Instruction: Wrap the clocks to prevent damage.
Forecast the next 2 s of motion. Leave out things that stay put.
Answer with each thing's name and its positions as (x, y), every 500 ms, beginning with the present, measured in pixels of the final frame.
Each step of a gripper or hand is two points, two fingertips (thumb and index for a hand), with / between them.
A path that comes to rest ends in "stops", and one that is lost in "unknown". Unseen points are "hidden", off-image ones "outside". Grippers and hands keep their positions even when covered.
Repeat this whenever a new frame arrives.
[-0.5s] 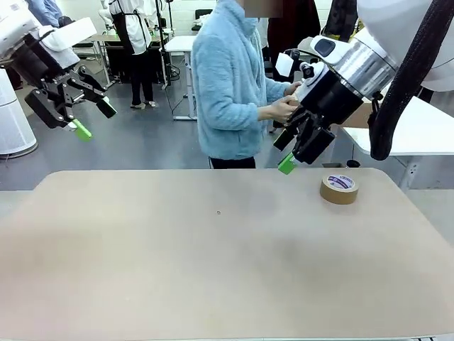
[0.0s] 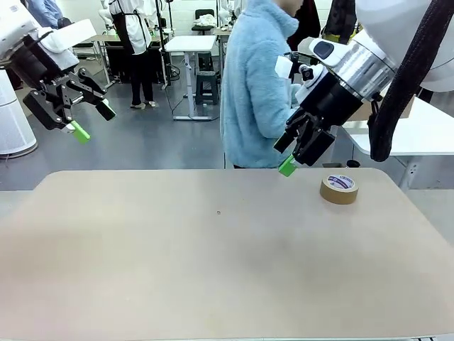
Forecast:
brown cardboard box: (372, 104) (399, 109) (388, 112) stops
hand on the left: outside (372, 109)/(379, 114) (382, 107)/(388, 112) (376, 114)/(383, 121) (377, 116)/(384, 122)
hand on the right: outside outside (360, 92)/(366, 96) (359, 97)/(362, 102) (357, 99)/(360, 104)
robot's left gripper: (88, 141)/(113, 120) (89, 139)/(111, 118) (71, 151)/(80, 130) (57, 132)/(60, 112) (54, 133)/(57, 113)
robot's right gripper: (277, 152)/(281, 173) (280, 146)/(283, 167) (332, 138)/(330, 155) (345, 125)/(344, 143) (347, 126)/(346, 144)

